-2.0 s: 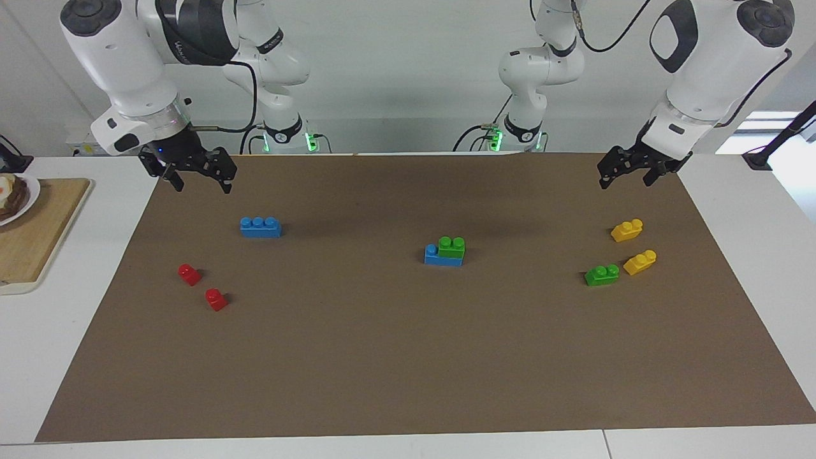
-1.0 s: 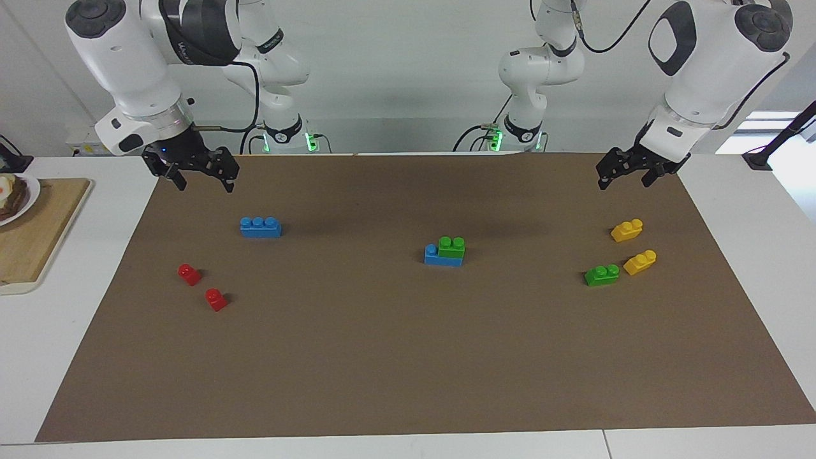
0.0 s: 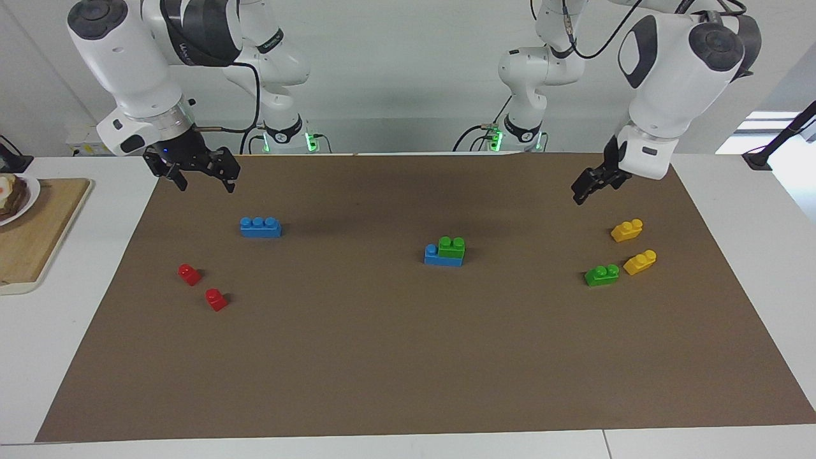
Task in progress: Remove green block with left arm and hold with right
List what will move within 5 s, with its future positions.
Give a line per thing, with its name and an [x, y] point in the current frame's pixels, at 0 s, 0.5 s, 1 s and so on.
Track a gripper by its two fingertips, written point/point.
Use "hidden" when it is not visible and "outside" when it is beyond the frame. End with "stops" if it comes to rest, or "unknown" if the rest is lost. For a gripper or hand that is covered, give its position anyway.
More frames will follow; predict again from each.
robot's left gripper: [579, 202]/[612, 187] [546, 230]/[567, 204] [527, 250]/[532, 217] [490, 256]/[489, 224] [477, 253]/[476, 222] [459, 250]/[457, 219] [458, 258]/[454, 228] stops
robot's right gripper: [187, 188]/[231, 190] [187, 189]/[230, 192] [223, 178]/[243, 202] [302, 191]/[305, 224] [362, 217]/[361, 251] [392, 222]/[392, 254] [409, 230]/[410, 260] [417, 236]/[418, 265] [425, 237]/[426, 265] [427, 242]/[428, 270] [430, 243]/[431, 271]

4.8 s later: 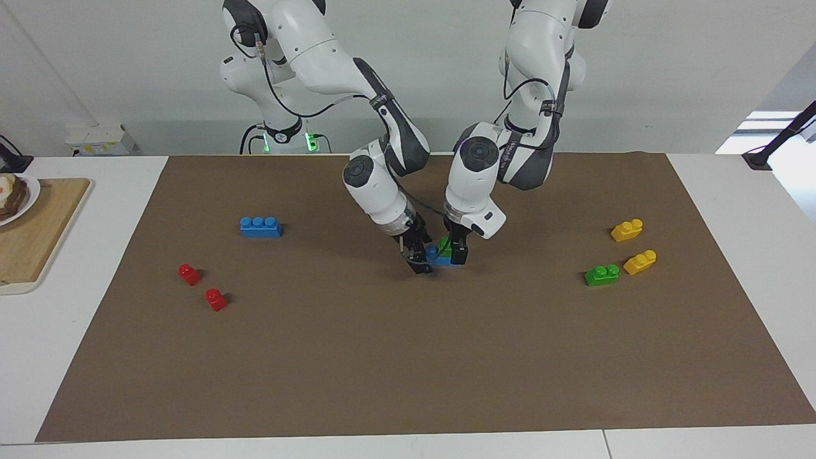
small green block: [451, 247] [451, 247] [451, 247] [451, 247] [451, 247] [453, 244] [484, 232] [547, 221] [598, 219] [594, 228] [586, 232]
long blue block: [444, 256] [444, 256] [444, 256] [444, 256] [444, 256] [445, 258] [445, 259] [417, 261] [332, 265] [290, 260] [268, 258]
robot's left gripper: [455, 263]/[451, 233] [455, 262]/[451, 233] [455, 262]/[451, 232] [455, 262]/[451, 232] [454, 259]/[452, 242] [456, 254]/[455, 243] [488, 244]/[489, 232] [546, 233]/[551, 223] [597, 227]/[607, 222] [589, 236]/[600, 233] [578, 238]/[588, 235]
robot's right gripper: [429, 244]/[430, 271] [434, 243]/[435, 268] [436, 248]/[437, 266] [434, 254]/[435, 266] [435, 256]/[435, 266] [435, 256]/[435, 266] [435, 258]/[435, 268] [411, 261]/[411, 272] [308, 269]/[306, 281] [268, 260]/[265, 272] [266, 258]/[264, 269]

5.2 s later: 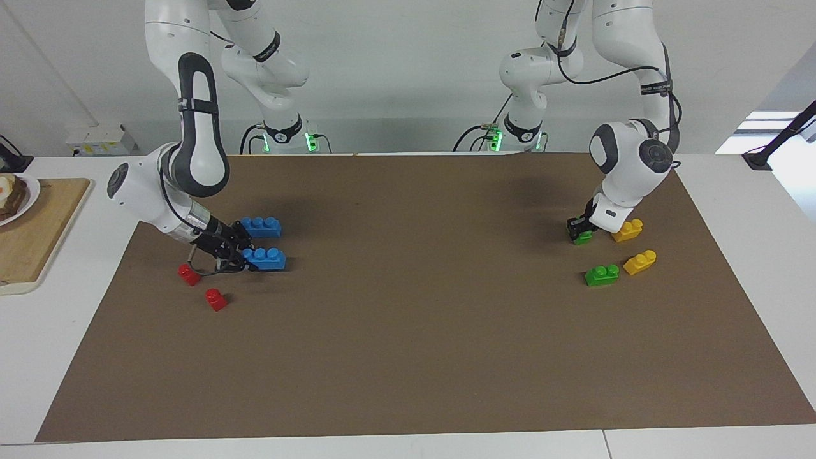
robot's left gripper: [573, 237]/[584, 235] [568, 237]/[589, 233] [586, 227]/[618, 220] [599, 208]/[633, 201] [594, 188]/[631, 183] [597, 181]/[637, 177] [598, 187]/[637, 183] [601, 188]/[639, 183] stops
robot's right gripper: [260, 258]/[257, 269] [256, 260]/[254, 271] [258, 259]/[255, 273] [255, 251]/[249, 279] [238, 241]/[232, 270] [203, 224]/[211, 250] [170, 204]/[205, 215] [160, 189]/[204, 191] stops

